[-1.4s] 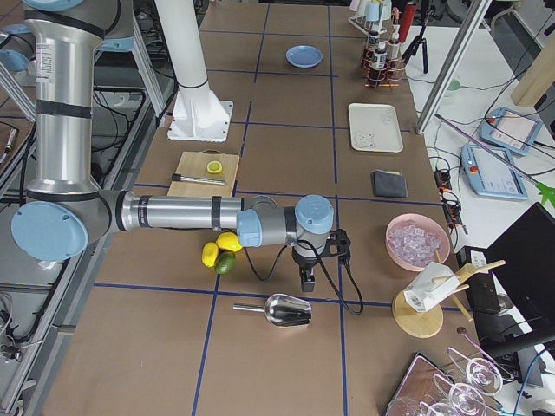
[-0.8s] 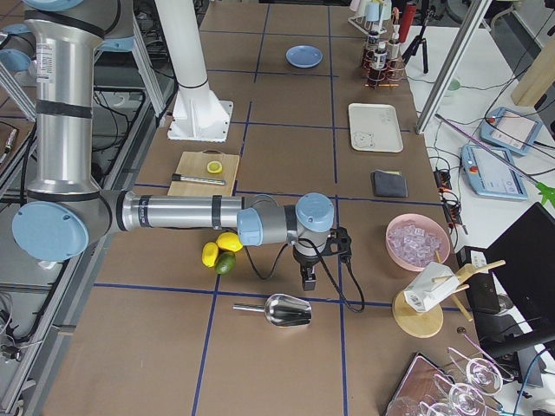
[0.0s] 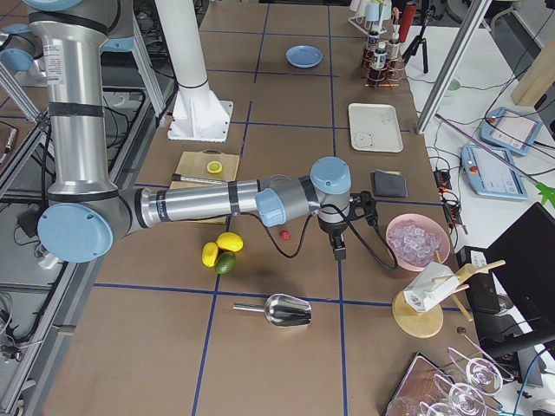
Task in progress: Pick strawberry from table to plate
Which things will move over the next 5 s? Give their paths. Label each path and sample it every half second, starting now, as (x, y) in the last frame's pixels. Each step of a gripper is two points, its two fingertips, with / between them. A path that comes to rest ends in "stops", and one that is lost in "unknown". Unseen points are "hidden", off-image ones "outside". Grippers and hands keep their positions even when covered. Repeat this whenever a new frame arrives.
blue plate: (304, 56) (304, 56) (304, 56) (304, 56) (304, 58) (305, 74) (306, 90) (306, 106) (301, 112) (296, 118) (293, 121)
robot's left gripper: outside (329, 2)/(319, 8) (315, 25)/(310, 31) (307, 44)/(306, 46) (304, 50)/(302, 52) (304, 51)/(304, 51) (313, 58)/(313, 58) (306, 95)/(306, 95) (295, 109)/(295, 109) (294, 110)/(294, 111) (307, 88)/(303, 95)

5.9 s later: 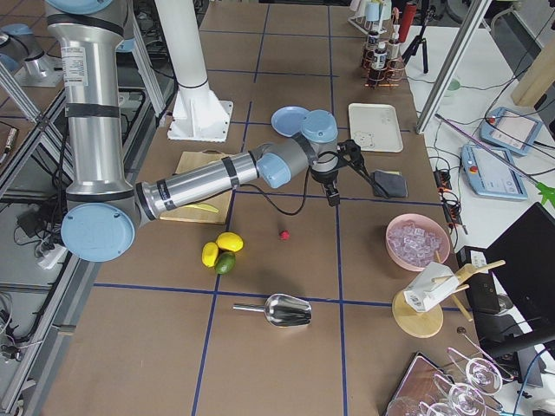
small red strawberry: (284, 235) (284, 235) (284, 235) (284, 235) (285, 233) (292, 213) (299, 192) (300, 169) (297, 145) (294, 121) (292, 122)
robot's left gripper: outside/(330, 5) outside outside outside stops
robot's right gripper: (322, 181)/(332, 204) (305, 184)/(311, 204) (292, 215)/(298, 234) (285, 224)/(291, 241) (284, 225)/(290, 241) (285, 229)/(288, 239) (294, 206)/(296, 212) (308, 140)/(309, 146) (305, 115)/(305, 120) (297, 120)/(297, 124) (293, 121)/(293, 125)

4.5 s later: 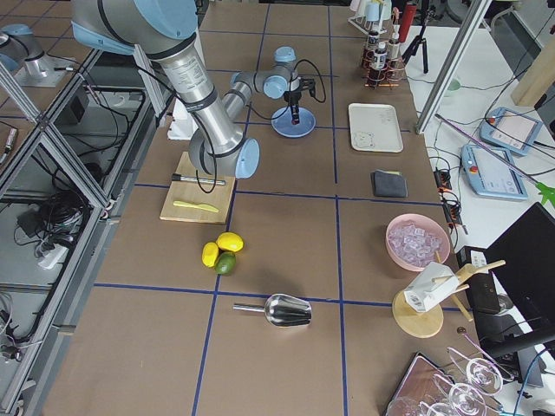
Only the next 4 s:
robot's right gripper: (297, 119)/(297, 124) (293, 121)/(293, 125) (293, 117)/(294, 126) (314, 113)/(317, 127) (348, 157)/(358, 174) (351, 224)/(367, 245) (322, 263)/(329, 292) (317, 264)/(320, 294) (316, 265)/(319, 295)

